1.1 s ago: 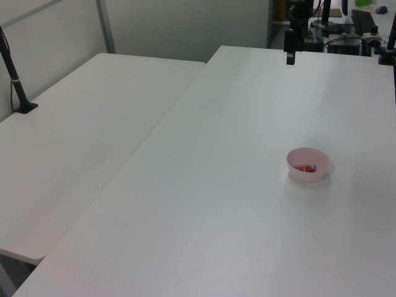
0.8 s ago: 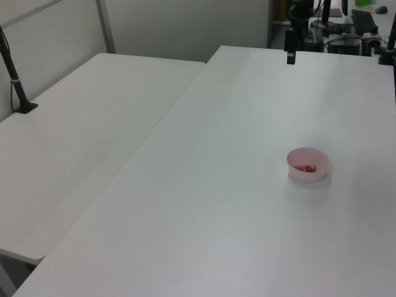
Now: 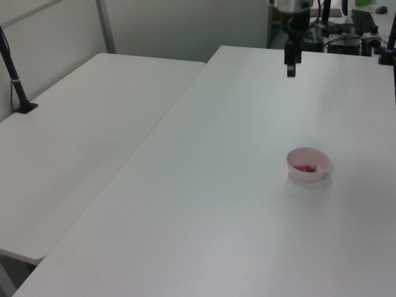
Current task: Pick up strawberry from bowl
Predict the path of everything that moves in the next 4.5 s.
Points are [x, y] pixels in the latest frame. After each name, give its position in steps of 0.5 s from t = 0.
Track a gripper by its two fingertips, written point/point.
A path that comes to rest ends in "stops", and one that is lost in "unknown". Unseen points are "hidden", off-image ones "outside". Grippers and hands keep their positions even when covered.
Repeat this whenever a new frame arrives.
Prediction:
red strawberry: [304, 170] [304, 170] [304, 170] [300, 171] [299, 169] [287, 136] [257, 120] [238, 152] [235, 165] [235, 165]
gripper: [298, 66]/[292, 79] [308, 127]/[310, 142] [306, 153]/[306, 167] [302, 165]/[302, 179] [302, 167]/[302, 176] [295, 140]/[295, 147] [258, 116]/[258, 122] [240, 151]/[240, 158] [236, 130]/[234, 147] [291, 71]/[288, 85]

